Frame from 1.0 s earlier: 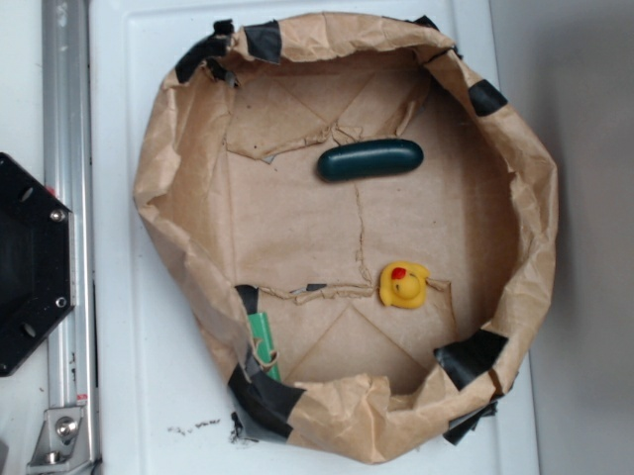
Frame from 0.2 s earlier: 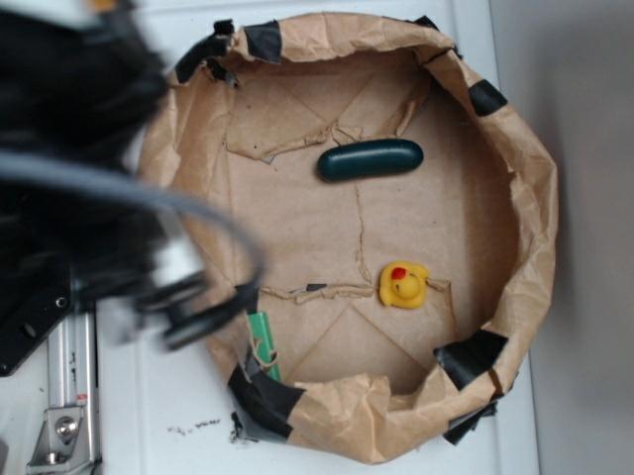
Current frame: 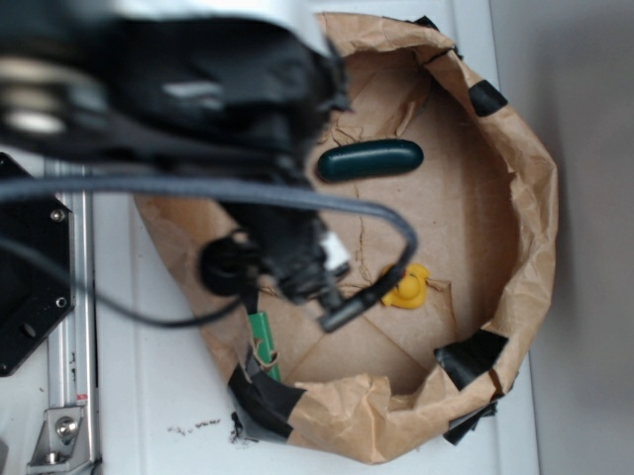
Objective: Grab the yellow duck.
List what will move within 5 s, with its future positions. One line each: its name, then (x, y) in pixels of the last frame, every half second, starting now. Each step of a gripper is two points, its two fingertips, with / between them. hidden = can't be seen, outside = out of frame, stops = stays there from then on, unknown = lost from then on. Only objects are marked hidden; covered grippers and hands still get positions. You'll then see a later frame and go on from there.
yellow rubber duck: (403, 285) (403, 285) hidden hidden hidden hidden (396, 269) hidden hidden (401, 250) (410, 222)
black robot gripper: (277, 139)/(263, 245) (350, 143)/(337, 243) (391, 186)/(376, 279) (405, 212)/(388, 298) (405, 208)/(388, 295) (402, 195)/(386, 286) (398, 183)/(383, 277) (398, 173)/(383, 265) (398, 163)/(383, 253) (408, 180)/(391, 264) (400, 239)/(377, 321)

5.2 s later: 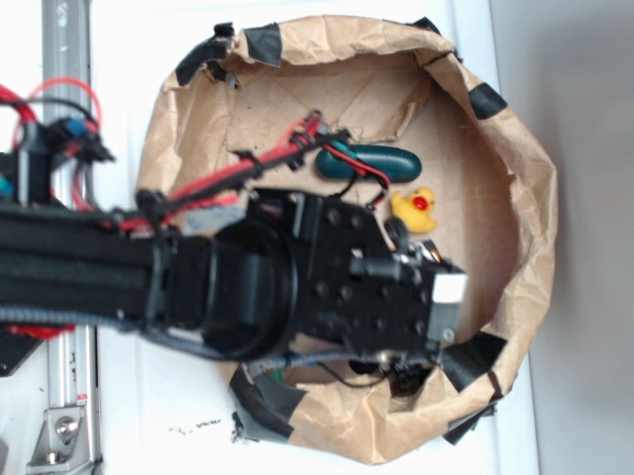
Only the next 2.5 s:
yellow rubber duck: (413, 211) hidden hidden hidden hidden (353, 201)
dark green toy cucumber: (369, 162) (369, 162) (373, 163) (379, 163) (384, 161) hidden
black robot gripper: (396, 262)/(371, 344) (388, 239)/(365, 321) (380, 203)/(363, 284) (398, 202)/(386, 267) (408, 213)/(399, 253) (372, 182)/(362, 229)

